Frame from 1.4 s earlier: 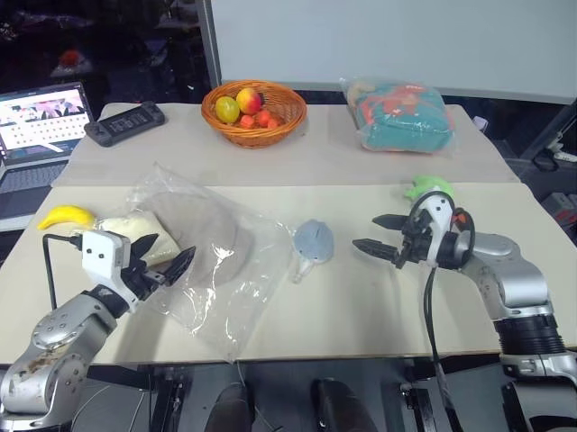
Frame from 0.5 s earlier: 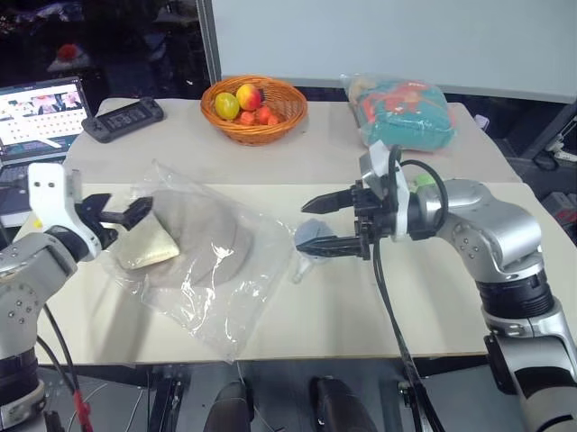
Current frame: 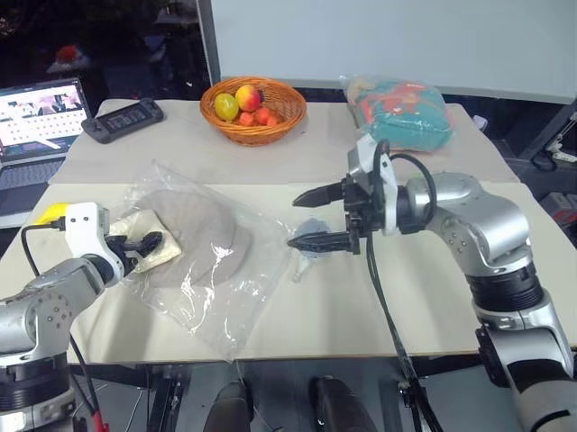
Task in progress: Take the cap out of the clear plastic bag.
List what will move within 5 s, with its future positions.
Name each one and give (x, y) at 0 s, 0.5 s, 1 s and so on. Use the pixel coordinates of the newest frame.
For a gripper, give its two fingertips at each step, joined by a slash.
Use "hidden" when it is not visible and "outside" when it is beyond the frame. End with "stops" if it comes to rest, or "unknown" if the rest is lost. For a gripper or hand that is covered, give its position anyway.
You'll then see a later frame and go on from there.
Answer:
cream-colored soft packet: (142, 240) (86, 247) (30, 254) (18, 259) (14, 267) hidden hidden hidden hidden hidden (13, 268)
blue-grey plush toy: (312, 245) (313, 244) (315, 244) (316, 244) (309, 242) (307, 242) (316, 235) (331, 223) (345, 211) (435, 173) (460, 220)
clear plastic bag: (202, 255) (200, 252) (198, 250) (197, 249) stops
beige cap: (188, 239) (185, 236) (183, 232) (182, 231) (175, 235) stops
left gripper: (150, 241)/(161, 235) (92, 247)/(109, 246) (34, 252)/(57, 257) outside (158, 183)/(189, 206) (177, 209)/(207, 233) (178, 214)/(209, 237) (183, 207)/(214, 230) (187, 200)/(220, 222) (206, 196)/(239, 217) (219, 197)/(252, 219)
right gripper: (292, 203)/(287, 243) (286, 190)/(279, 230) (279, 176)/(271, 218) (285, 172)/(276, 213) (322, 194)/(319, 233) (308, 202)/(308, 237) (311, 207)/(310, 235) (326, 206)/(322, 225) (340, 205)/(334, 214) (429, 166)/(435, 180) (453, 211)/(458, 222)

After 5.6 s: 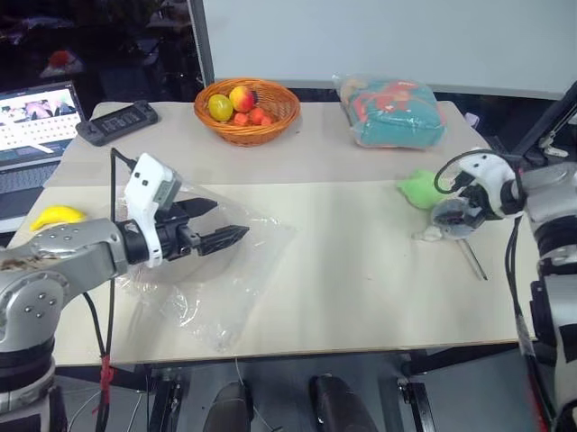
cream-colored soft packet: (13, 268) hidden hidden (16, 266) (29, 257) (37, 254) (44, 252) (37, 255) (32, 256) (27, 257) (24, 259)
blue-grey plush toy: (451, 220) (458, 222) (463, 223) (460, 222) (471, 227) (471, 228) (475, 232) (474, 232) (472, 231) stops
clear plastic bag: (194, 252) (194, 252) (194, 252) (191, 251) (201, 246) (209, 244) (226, 237) (239, 229) (226, 223) (214, 217) (216, 215)
beige cap: (178, 235) (178, 235) (178, 235) (176, 234) (186, 229) (195, 227) (225, 220) (245, 216) (235, 210) (225, 205) (225, 202)
left gripper: (218, 203)/(250, 229) (185, 211)/(215, 235) (184, 225)/(210, 252) (99, 291)/(126, 244) (97, 289)/(93, 260) (134, 268)/(129, 241) (167, 257)/(173, 237) (194, 244)/(202, 234) (184, 233)/(189, 223) (173, 221)/(177, 213) (167, 210)/(170, 202)
right gripper: (444, 196)/(440, 219) (389, 220)/(384, 254) (353, 261)/(350, 294) (322, 244)/(322, 278) (285, 192)/(289, 233) (294, 170)/(295, 214) (302, 165)/(299, 210) (306, 164)/(302, 209) (313, 165)/(307, 209) (320, 165)/(311, 209) (318, 166)/(308, 208)

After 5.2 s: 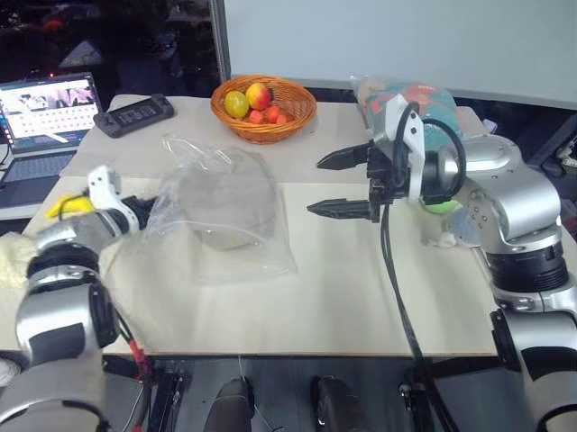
clear plastic bag: (219, 214) (217, 214) (218, 206) (223, 193) (225, 194) (228, 196) (228, 196) (230, 195) (240, 195) (260, 196) (265, 197)
beige cap: (226, 201) (223, 201) (224, 195) (228, 184) (230, 185) (232, 187) (233, 187) (234, 187) (240, 186) (255, 186) (262, 190)
left gripper: (165, 205)/(169, 198) (150, 192)/(169, 218) (207, 219)/(212, 261) (227, 178)/(239, 208) (234, 193)/(241, 233) (242, 208)/(244, 258) (236, 158)/(239, 210) (239, 165)/(240, 190) (259, 173)/(259, 178) (286, 166)/(288, 170) (294, 165)/(297, 168)
right gripper: (316, 166)/(307, 208) (331, 189)/(325, 228) (326, 217)/(319, 253) (320, 249)/(309, 282) (312, 253)/(301, 286) (305, 257)/(293, 290) (299, 257)/(286, 289) (330, 221)/(310, 250) (329, 207)/(304, 226) (286, 228)/(270, 229) (282, 231)/(275, 219)

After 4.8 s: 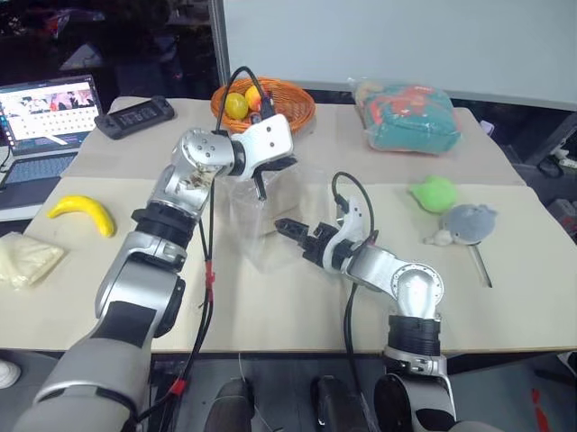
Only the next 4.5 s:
clear plastic bag: (268, 196) (261, 199) (257, 200) (255, 201) (257, 203) (259, 205) (259, 214) (260, 219) stops
beige cap: (263, 189) (259, 192) (257, 192) (268, 192) (325, 196) (401, 126) (329, 145) (288, 167) (296, 176) (304, 186)
left gripper: (295, 158)/(298, 162) (293, 174)/(295, 178) (291, 181)/(293, 184) (289, 186)/(291, 190) (288, 190)/(290, 194) (289, 193)/(292, 197) (284, 220)/(286, 224) (270, 232)/(274, 236) (235, 204)/(251, 212) (200, 176)/(228, 188)
right gripper: (279, 230)/(274, 222) (288, 233)/(277, 214) (286, 226)/(278, 211) (300, 214)/(297, 207) (381, 200)/(378, 193) (505, 95)/(500, 85) (388, 141)/(384, 133) (325, 185)/(323, 178) (349, 188)/(345, 180) (372, 192)/(367, 183)

